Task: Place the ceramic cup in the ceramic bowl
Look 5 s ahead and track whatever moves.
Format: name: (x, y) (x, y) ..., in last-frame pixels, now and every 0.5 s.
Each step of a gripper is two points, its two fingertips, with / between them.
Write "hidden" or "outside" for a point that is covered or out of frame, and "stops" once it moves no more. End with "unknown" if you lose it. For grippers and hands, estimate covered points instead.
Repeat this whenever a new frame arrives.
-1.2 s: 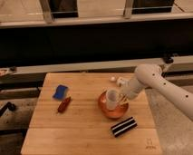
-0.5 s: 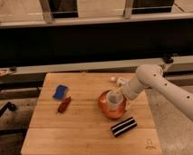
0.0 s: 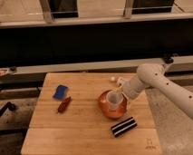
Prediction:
robot gripper: (108, 92)/(127, 111) (108, 91)/(127, 110) (109, 91)/(128, 109) (110, 90)/(128, 108) (110, 88)/(128, 106) (111, 88)/(128, 105) (111, 88)/(128, 105) (112, 88)/(128, 104) (112, 87)/(129, 104) stops

